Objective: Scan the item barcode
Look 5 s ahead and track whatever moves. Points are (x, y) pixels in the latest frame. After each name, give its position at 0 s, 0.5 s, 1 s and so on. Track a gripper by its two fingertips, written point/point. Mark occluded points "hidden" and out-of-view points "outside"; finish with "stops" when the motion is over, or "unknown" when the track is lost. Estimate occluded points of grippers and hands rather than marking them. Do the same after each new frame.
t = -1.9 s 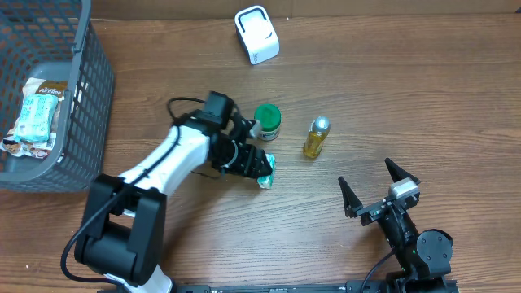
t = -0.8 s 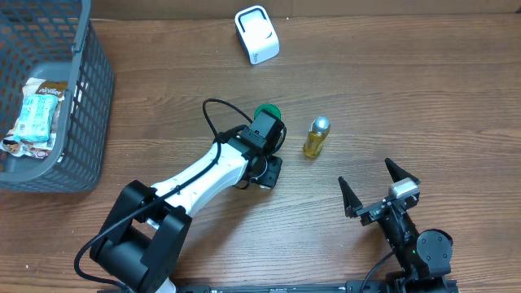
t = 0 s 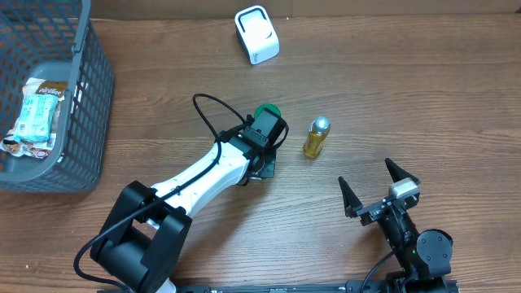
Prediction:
robot's left gripper: (252, 164)/(260, 165) (245, 162)/(268, 164) (253, 141)/(266, 143) (223, 105)/(223, 105) (77, 57)/(106, 49) outside/(38, 35) outside/(24, 75) outside/(41, 107) (15, 120)/(57, 107) (16, 129)/(57, 117) (27, 126)/(51, 118)

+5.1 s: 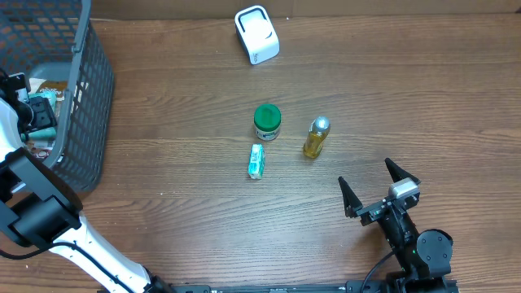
flat teal packet: (40, 115) (41, 113) (25, 94) hidden (79, 59) (139, 89) (207, 133) (223, 161) (221, 168) (221, 178) (221, 178)
robot's left gripper: (27, 126)/(54, 118) (38, 127)/(55, 123) (25, 116)/(43, 109) outside/(3, 61) (25, 67)/(47, 56) (150, 108)/(169, 104) (200, 151)/(217, 150) (212, 171)/(228, 171) (207, 176)/(229, 176) (197, 173)/(235, 175) (215, 163)/(215, 163)

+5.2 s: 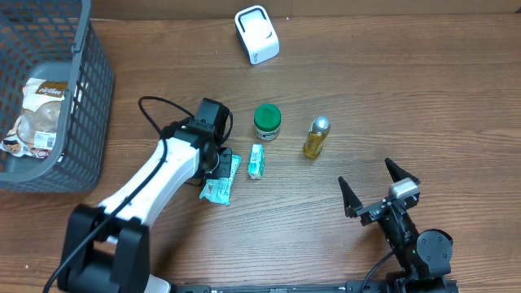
flat teal packet: (221, 178) (221, 178) (221, 178) (221, 178) (221, 178) (221, 178) (221, 178) (223, 178) (233, 178) stops
robot's left gripper: (215, 170)/(215, 170) (215, 176)/(216, 176) (215, 176)/(216, 176) (215, 176)/(215, 176) (215, 176)/(215, 176) (215, 176)/(215, 176) (215, 170)/(215, 170) (200, 174)/(200, 174) (218, 182)/(218, 182) (209, 153)/(212, 154) (146, 52)/(169, 51)

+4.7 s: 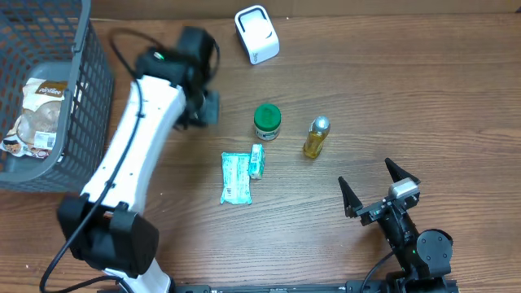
brown and cream snack bag: (37, 119) (37, 119) (37, 119) (37, 119) (37, 119) (37, 119) (37, 119) (37, 119) (38, 117) (18, 62) (18, 28)
robot's left gripper: (196, 117)/(200, 117) (96, 23)/(135, 21) (3, 48)/(63, 35) outside/(50, 74) (1, 122)/(47, 107) (24, 131)/(67, 121) (31, 138)/(73, 130) (31, 140)/(72, 132) (49, 139)/(56, 138) (12, 90)/(16, 88) (33, 50)/(37, 48)

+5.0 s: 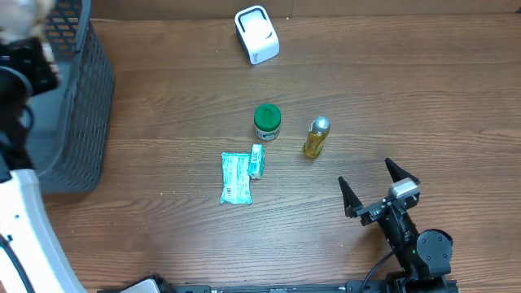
brown and cream snack bag: (18, 28) (110, 62) (186, 100) (207, 143) (204, 152) (201, 161) stops
robot's left gripper: (33, 50)/(37, 48) (120, 92)/(124, 91) (182, 137)/(185, 136) (200, 173)/(203, 172) (179, 175)/(218, 167) (168, 116)/(214, 111) stops

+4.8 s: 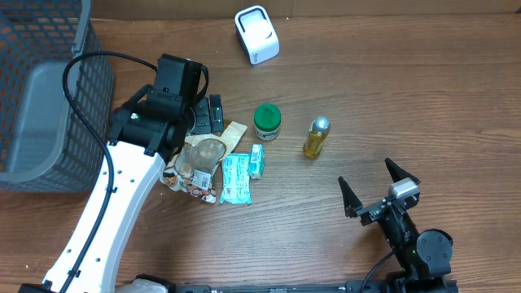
robot's right gripper: (345, 177)/(386, 160) (345, 177)/(386, 160) (342, 180)/(381, 162) (358, 188)/(403, 166) (365, 161)/(415, 139) (356, 131)/(404, 115) (351, 126)/(398, 113) (348, 123)/(393, 112) (347, 121)/(392, 110) (343, 120)/(387, 111) (343, 117)/(386, 110)

